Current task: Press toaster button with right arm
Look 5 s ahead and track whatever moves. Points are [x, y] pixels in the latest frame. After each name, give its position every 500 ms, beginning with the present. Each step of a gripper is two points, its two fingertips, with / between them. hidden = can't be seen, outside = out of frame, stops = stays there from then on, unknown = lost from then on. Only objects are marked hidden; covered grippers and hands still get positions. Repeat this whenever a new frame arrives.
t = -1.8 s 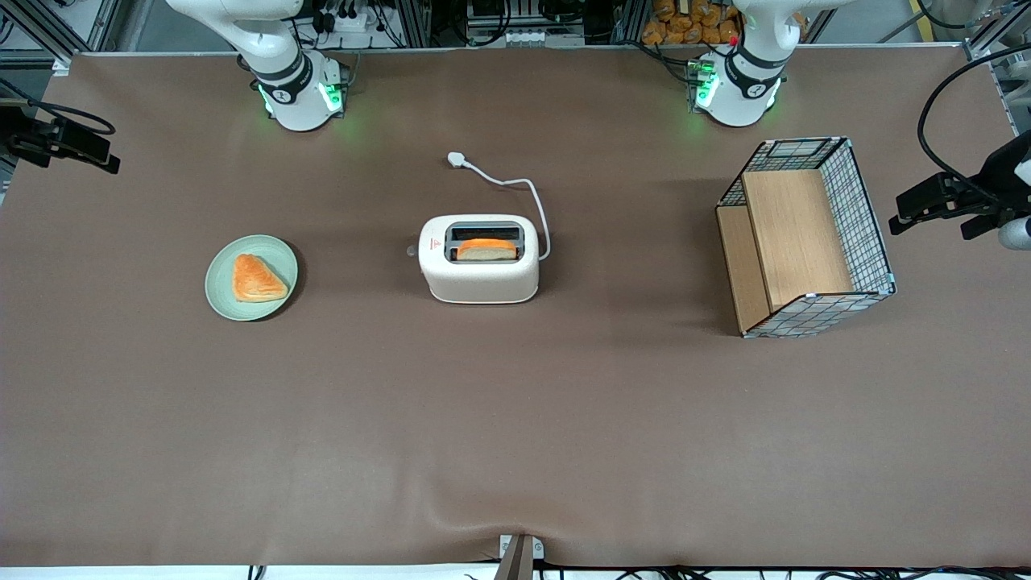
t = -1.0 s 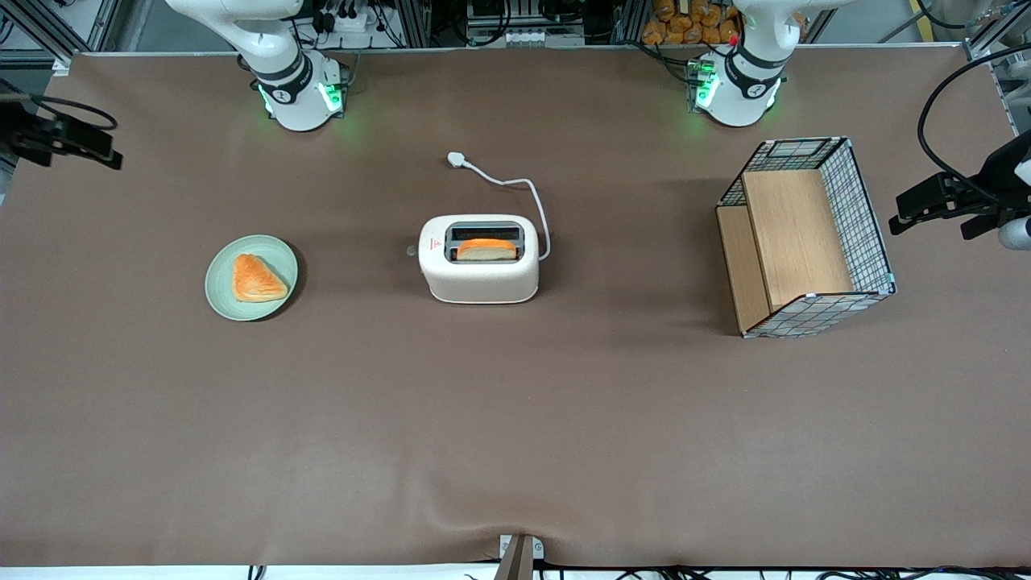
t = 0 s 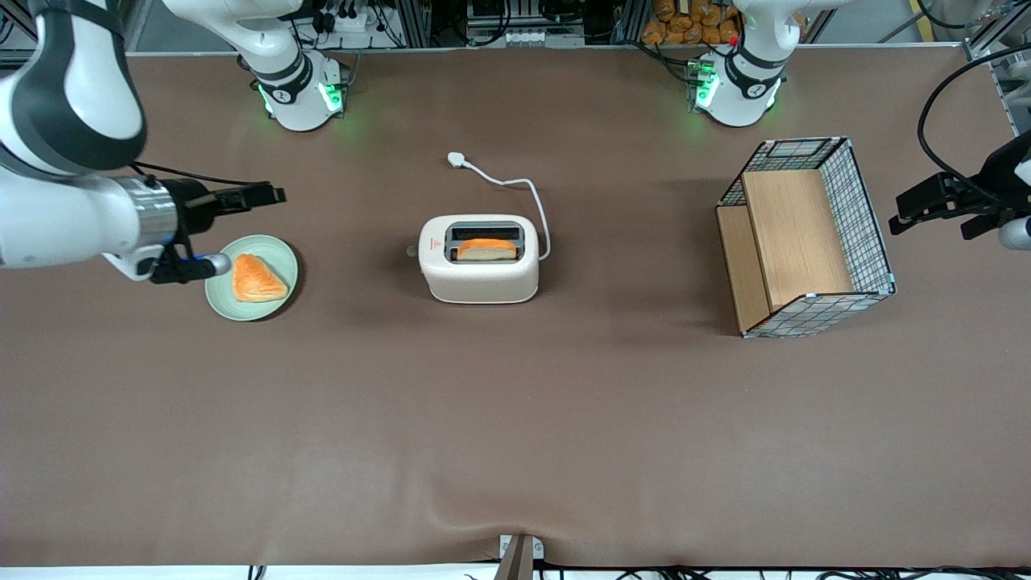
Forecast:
gripper: [244, 202]/[284, 194] [322, 208]/[344, 205] [354, 215]/[356, 215] [376, 231]/[377, 231] [404, 236]/[404, 236] [405, 242]/[406, 242] [413, 244]/[414, 244] [414, 247]/[415, 247] [416, 252]/[417, 252] stops

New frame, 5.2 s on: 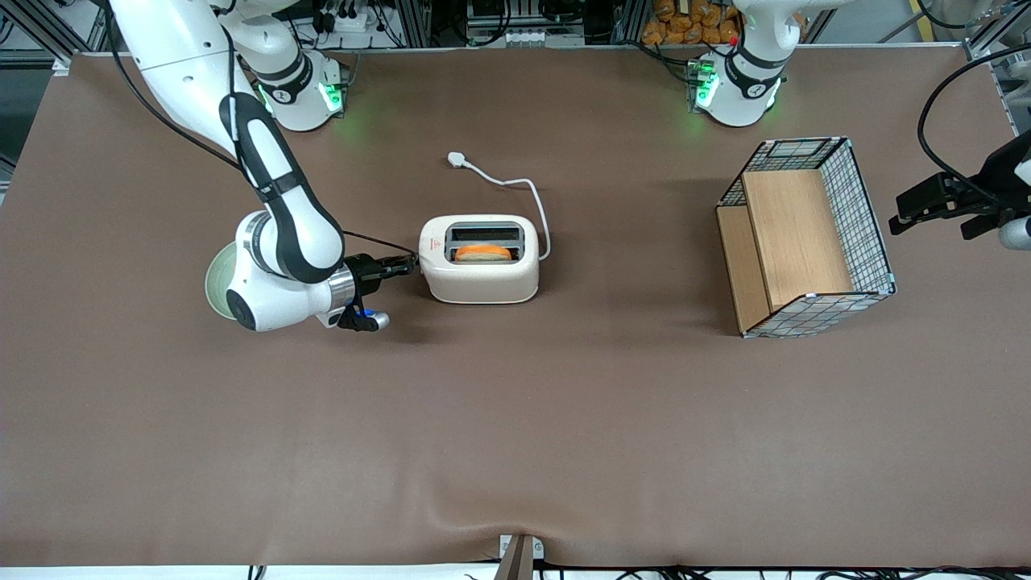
gripper: [421, 257]/[421, 257] [420, 258]/[420, 258] [420, 258]/[421, 258] [421, 259]/[421, 259] [403, 282]/[410, 282] [330, 321]/[362, 316] [217, 304]/[262, 295] [146, 272]/[196, 264] [113, 228]/[167, 220] [86, 197]/[142, 197] [68, 184]/[127, 188]

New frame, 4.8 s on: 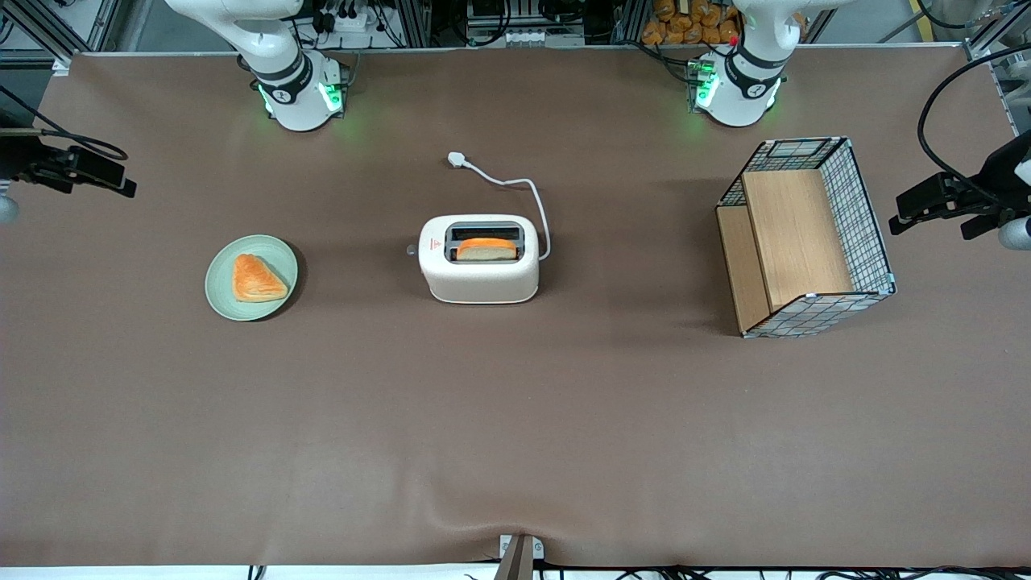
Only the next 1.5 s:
gripper: [75, 188]/[133, 191] [44, 171]/[105, 178] [27, 173]/[91, 181] [26, 175]/[92, 180]

